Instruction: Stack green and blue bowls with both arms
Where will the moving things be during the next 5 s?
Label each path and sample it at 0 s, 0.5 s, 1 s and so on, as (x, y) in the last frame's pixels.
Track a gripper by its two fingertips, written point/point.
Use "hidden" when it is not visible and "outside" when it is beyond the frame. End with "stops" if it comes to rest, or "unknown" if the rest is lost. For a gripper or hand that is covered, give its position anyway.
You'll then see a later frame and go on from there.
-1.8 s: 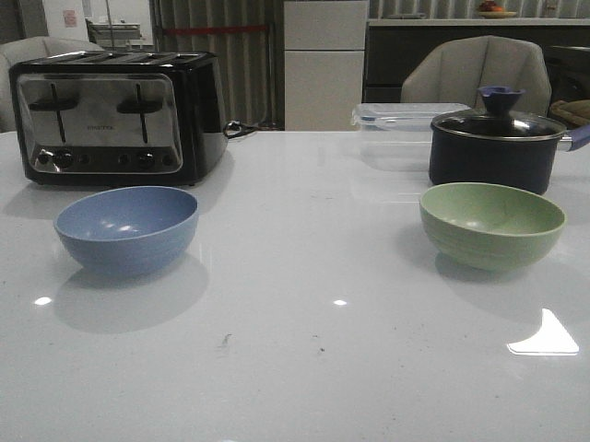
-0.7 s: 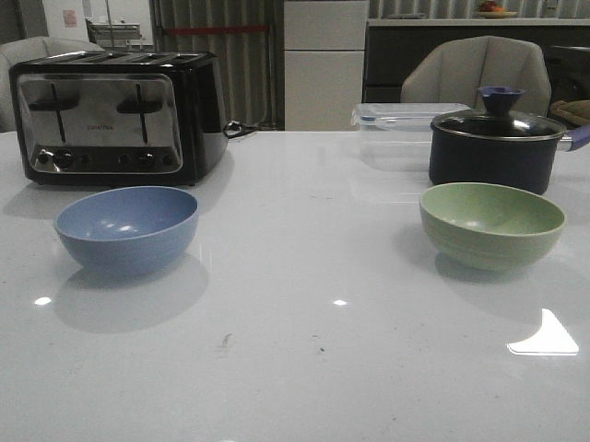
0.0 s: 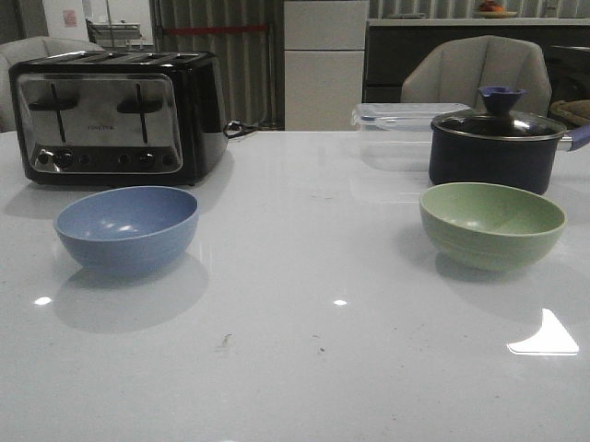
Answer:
green bowl: (493, 227) (493, 227) (493, 227) (493, 227) (493, 227) (493, 227) (493, 227) (492, 207) (376, 208) (308, 258) (289, 291)
robot's right gripper: outside outside outside outside outside (572, 188)/outside (541, 234)/(586, 235) (551, 221)/(572, 222) (421, 176)/(440, 175) (345, 270)/(363, 267) (338, 185)/(380, 178)

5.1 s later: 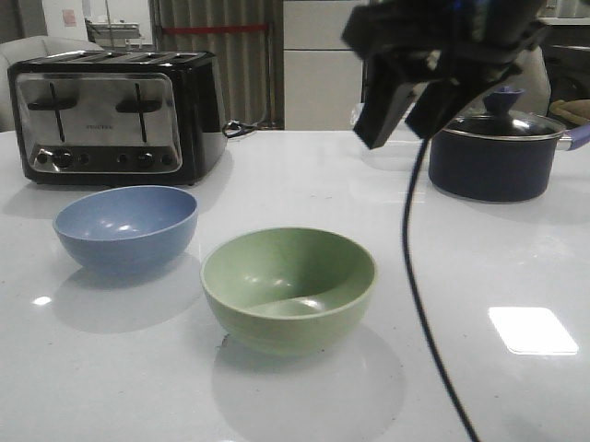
blue bowl: (126, 230) (126, 230) (126, 230) (126, 230) (126, 230) (118, 232) (120, 148) (253, 148) (290, 244) (289, 258) (287, 264)
robot's left gripper: outside outside outside outside (35, 218)/(90, 224) (69, 238)/(88, 239) (63, 149)/(76, 149) (191, 139)/(204, 139) (231, 232)/(243, 234) (228, 242)/(259, 248) (159, 122)/(195, 127)
robot's right gripper: (363, 145)/(408, 137) (547, 141)/outside outside stops

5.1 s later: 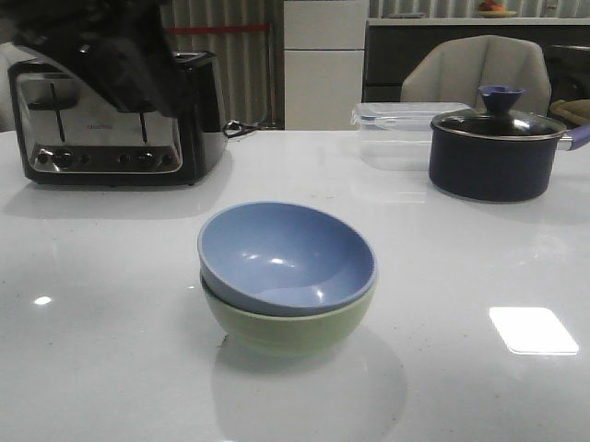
robot's left gripper: (134, 112)/(170, 118) outside outside outside outside outside outside stops

